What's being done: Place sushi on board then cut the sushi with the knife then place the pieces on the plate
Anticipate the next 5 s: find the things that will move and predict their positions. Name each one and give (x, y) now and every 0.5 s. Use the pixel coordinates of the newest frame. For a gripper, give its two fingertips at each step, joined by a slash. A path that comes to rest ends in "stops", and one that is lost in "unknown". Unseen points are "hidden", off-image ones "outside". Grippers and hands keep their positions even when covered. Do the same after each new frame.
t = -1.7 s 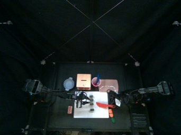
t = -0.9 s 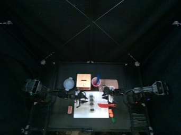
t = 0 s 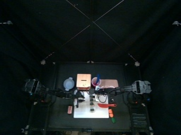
green sushi roll piece: (91, 97) (91, 97) (91, 97) (94, 95) (100, 91) (103, 87) stops
green sushi roll piece: (92, 101) (92, 101) (92, 101) (92, 101) (92, 101) (92, 101) (92, 101) (92, 101) (92, 101) (92, 101) (94, 98)
right gripper: (92, 99)/(92, 96) (92, 99)/(92, 95) (92, 98)/(92, 95) (94, 97)/(94, 94) (99, 92)/(100, 89) (102, 88)/(103, 85) (102, 88)/(104, 84) (98, 95)/(98, 92) (94, 100)/(94, 96) (92, 101)/(92, 98) (94, 99)/(94, 97)

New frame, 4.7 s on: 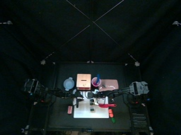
green sushi roll piece: (92, 101) (96, 96) (101, 92) (105, 89) (108, 87) stops
green sushi roll piece: (92, 104) (92, 104) (92, 104) (92, 104) (92, 104) (92, 104) (92, 104) (92, 104) (92, 104) (94, 103) (106, 92)
right gripper: (91, 102)/(91, 99) (96, 97)/(96, 95) (100, 93)/(101, 91) (104, 90)/(105, 87) (107, 88)/(108, 85) (103, 90)/(105, 87) (97, 99)/(98, 95) (93, 105)/(92, 102) (92, 106)/(91, 103) (94, 105)/(93, 101) (105, 93)/(105, 90)

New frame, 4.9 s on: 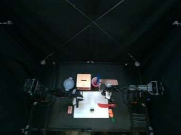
green sushi roll piece: (103, 94) (113, 87) (113, 88) hidden (113, 88) stops
green sushi roll piece: (92, 110) (92, 110) (92, 110) (92, 110) (92, 110) (92, 110) (92, 110) (97, 101) (101, 94) (105, 89) (109, 84)
right gripper: (102, 95)/(103, 92) (112, 88)/(113, 86) (112, 89)/(114, 86) (104, 95)/(105, 92) (96, 106)/(95, 103) (93, 111)/(92, 108) (92, 111)/(91, 109) (96, 102)/(96, 99) (100, 95)/(100, 92) (104, 90)/(105, 87) (108, 85)/(109, 82)

